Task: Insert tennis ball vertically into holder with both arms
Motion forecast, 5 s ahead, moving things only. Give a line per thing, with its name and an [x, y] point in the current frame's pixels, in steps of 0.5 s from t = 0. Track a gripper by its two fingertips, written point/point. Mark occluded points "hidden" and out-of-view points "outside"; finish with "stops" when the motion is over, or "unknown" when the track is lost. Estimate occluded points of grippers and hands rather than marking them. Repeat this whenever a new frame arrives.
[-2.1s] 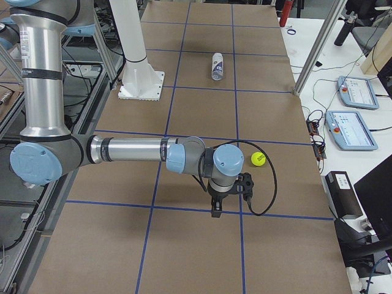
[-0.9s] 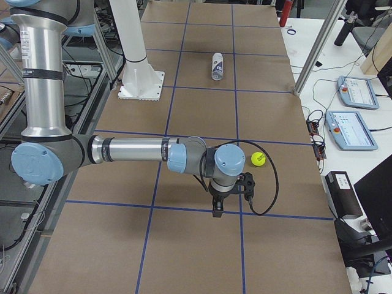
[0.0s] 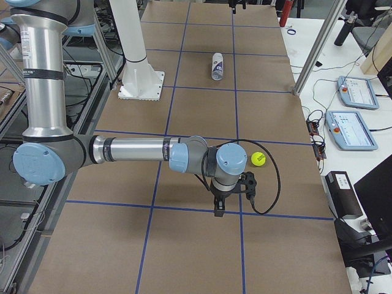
robot's left gripper: [244, 10]/[234, 14] [233, 33]/[221, 35] [227, 53]/[213, 55] [225, 60]/[211, 62] [225, 65]/[211, 67] [224, 68]/[211, 70] [224, 70]/[211, 72] [223, 72]/[211, 74] stops

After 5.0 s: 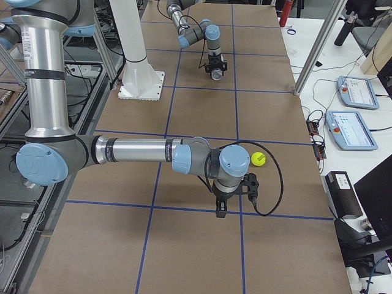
clear tennis ball can: [217, 67] [221, 65] [225, 64] [229, 65] [229, 66] [229, 68] stops
robot's left gripper: [223, 74]/[212, 76] [228, 69]/[217, 71] [235, 62]/[224, 67] [240, 52]/[230, 57] [240, 53]/[230, 57] [239, 51]/[229, 55] [237, 53]/[228, 57] [237, 54]/[228, 58] [237, 54]/[227, 58] [237, 53]/[226, 57] [238, 45]/[226, 49]
robot's right gripper: [219, 189]/[219, 212] [220, 188]/[220, 210] [221, 186]/[222, 209] [222, 185]/[222, 208] [222, 185]/[223, 207] stops

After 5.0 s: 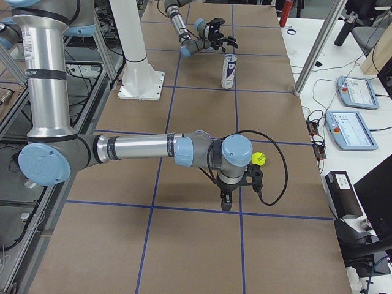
yellow tennis ball: hidden hidden [214, 162] [214, 162] [214, 162] [214, 162] [213, 162] [213, 163] [214, 161] [215, 156] [217, 152]
robot's left gripper: [238, 45]/[226, 49] [234, 35]/[223, 40] [231, 36]/[221, 41] [230, 40]/[221, 46] [230, 42]/[221, 47] [230, 43]/[221, 48] [231, 43]/[222, 48] [231, 43]/[222, 49] [231, 44]/[222, 49] [231, 44]/[222, 49] [233, 47]/[224, 53]
robot's right gripper: [223, 183]/[224, 205] [229, 173]/[232, 195] [230, 153]/[232, 173] [227, 141]/[227, 158] [219, 145]/[220, 161] [216, 150]/[218, 165] [214, 153]/[217, 167] [214, 157]/[217, 171] [213, 156]/[217, 170] [213, 158]/[216, 169] [217, 146]/[220, 157]

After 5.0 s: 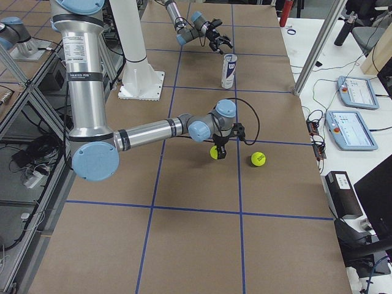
yellow tennis ball: [217, 153] [224, 139] [231, 126] [235, 118] [236, 116] [236, 115] [236, 115] [236, 115] [237, 114] [237, 112] [238, 109]
robot's left gripper: [232, 47]/[224, 53] [230, 56]/[221, 61] [223, 64]/[213, 69] [224, 67]/[214, 72] [228, 65]/[218, 71] [229, 68]/[220, 73] [230, 69]/[221, 74] [234, 68]/[224, 74] [235, 71]/[226, 77] [235, 72]/[226, 78] [234, 74]/[225, 80]
robot's right gripper: [217, 147]/[220, 158] [227, 129]/[230, 140] [233, 117]/[235, 129] [236, 112]/[238, 123] [236, 110]/[238, 122] [237, 110]/[239, 122] [237, 110]/[239, 122] [237, 110]/[239, 122] [237, 110]/[239, 121] [237, 109]/[239, 120] [239, 104]/[241, 116]

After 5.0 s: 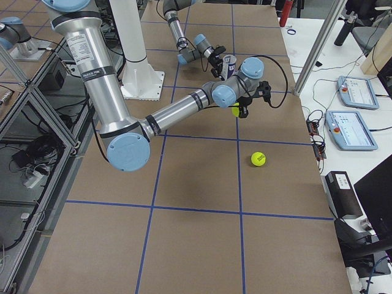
yellow tennis ball: [238, 110] [239, 93] [236, 74] [232, 56] [233, 53] [234, 50] [234, 52] [233, 56] stops
robot's right gripper: [239, 105]/[241, 116] [241, 90]/[242, 102] [239, 68]/[239, 80] [232, 48]/[232, 59] [231, 41]/[231, 51] [235, 45]/[235, 55] [234, 49]/[234, 58] [234, 50]/[233, 59] [234, 47]/[233, 60] [234, 46]/[233, 59] [235, 51]/[235, 55]

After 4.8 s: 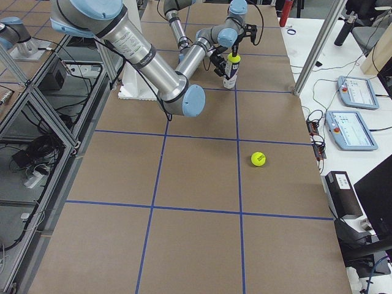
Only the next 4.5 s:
robot's right gripper: [235, 50]/[234, 56] [235, 53]/[235, 53] [234, 55]/[234, 55] [233, 56]/[233, 56] [240, 52]/[240, 53] [266, 77]/[267, 85] [271, 122]/[277, 136] [267, 145]/[275, 159] [259, 148]/[266, 161] [254, 153]/[261, 166]

